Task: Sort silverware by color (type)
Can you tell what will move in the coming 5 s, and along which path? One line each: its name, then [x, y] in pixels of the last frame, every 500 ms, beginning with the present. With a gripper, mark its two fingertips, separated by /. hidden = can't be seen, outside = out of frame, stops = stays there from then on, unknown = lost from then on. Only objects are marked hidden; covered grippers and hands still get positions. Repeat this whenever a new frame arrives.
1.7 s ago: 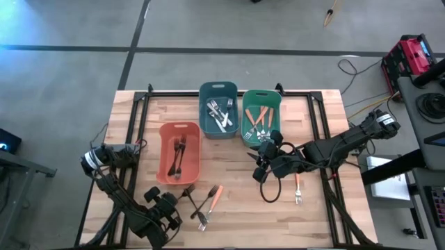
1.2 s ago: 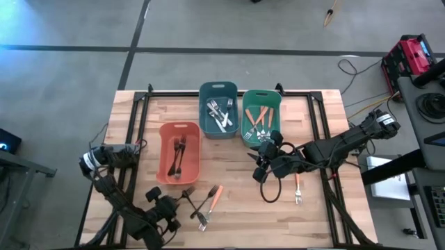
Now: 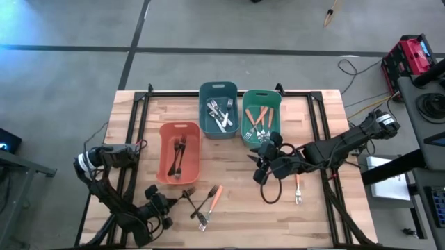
black fork: [181, 198] [175, 197] [169, 199] [164, 202] [173, 206] [181, 179] [186, 159] hidden hidden hidden hidden
robot's left gripper: [176, 201]/[176, 202] [170, 203]/[170, 203] [166, 203]/[166, 203] [157, 205]/[157, 205] [164, 210]/[164, 210] [178, 191]/[178, 191] [179, 153]/[179, 153] [180, 146]/[180, 146] [175, 152]/[175, 152] [176, 149]/[177, 149] [179, 150]/[180, 150]

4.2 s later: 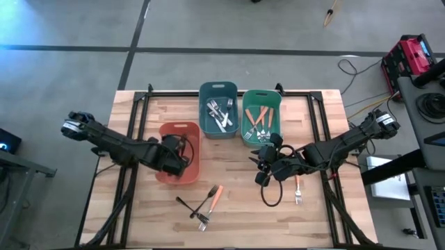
robot's left gripper: [175, 150]/[175, 150] [179, 150]/[179, 150] [179, 150]/[180, 150] [181, 149]/[182, 150] [182, 140]/[183, 142] [200, 156]/[200, 158] [202, 152]/[202, 154] stops
robot's right gripper: [249, 157]/[251, 153] [249, 157]/[251, 153] [249, 157]/[251, 153] [249, 157]/[251, 153] [248, 156]/[250, 153] [250, 165]/[252, 162] [270, 170]/[273, 168] [285, 177]/[288, 176] [300, 176]/[305, 174] [294, 178]/[301, 175] [297, 176]/[298, 176]

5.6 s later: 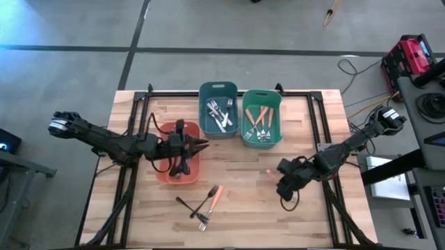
orange-handled fork: [280, 183] [268, 176] [266, 156] [265, 135] [264, 119] [260, 109] [255, 101] [253, 99] stops
robot's left gripper: [209, 142]/[209, 144] [219, 134]/[219, 136] [226, 136]/[227, 138] [223, 129]/[224, 131] [223, 129]/[224, 131] [222, 127]/[223, 129] [215, 111]/[216, 112] [209, 101]/[210, 103] [198, 120]/[199, 122] [191, 124]/[191, 126] [188, 120]/[189, 121]
robot's right gripper: [279, 185]/[280, 184] [255, 178]/[255, 176] [248, 164]/[248, 162] [248, 141]/[248, 139] [251, 116]/[251, 115] [257, 107]/[258, 106] [249, 94]/[251, 93] [248, 92]/[249, 91] [252, 103]/[253, 103] [246, 92]/[247, 91] [247, 97]/[248, 96]

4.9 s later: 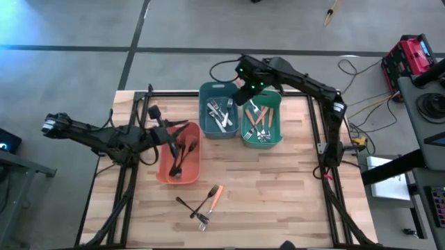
orange-handled fork: [248, 97] [257, 101] [260, 111] [261, 114] [262, 117] [263, 119] [263, 121] stops
robot's left gripper: [188, 120]/[189, 122] [181, 105]/[183, 107] [175, 91]/[177, 92] [172, 85]/[173, 86] stops
robot's right gripper: [245, 94]/[247, 93] [256, 101]/[257, 100] [257, 115]/[258, 114] [257, 114]/[258, 114] [259, 116]/[260, 115] [261, 114]/[262, 113] [265, 113]/[266, 113] [267, 116]/[268, 115] stops

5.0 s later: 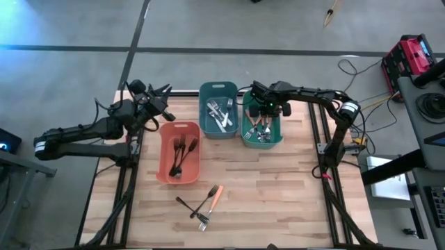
robot's left gripper: [170, 85]/[171, 86] [170, 85]/[171, 86] [170, 85]/[171, 87] [170, 85]/[171, 87] [170, 85]/[171, 87] [170, 85]/[171, 87] [170, 85]/[171, 87] [177, 94]/[179, 96] [201, 127]/[201, 129] [215, 164]/[215, 166] [203, 195]/[203, 197]
robot's right gripper: [265, 117]/[267, 117] [266, 118]/[267, 118] [266, 119]/[267, 119] [266, 120]/[267, 120] [265, 120]/[267, 120] [264, 120]/[269, 120] [258, 110]/[264, 109] [256, 103]/[260, 101] [245, 120]/[248, 115] [248, 138]/[250, 133] [249, 144]/[250, 139]

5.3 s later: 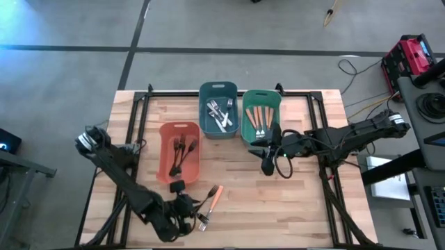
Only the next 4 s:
robot's right gripper: [248, 150]/[250, 145] [246, 155]/[248, 150] [247, 159]/[248, 153] [247, 162]/[248, 156] stops

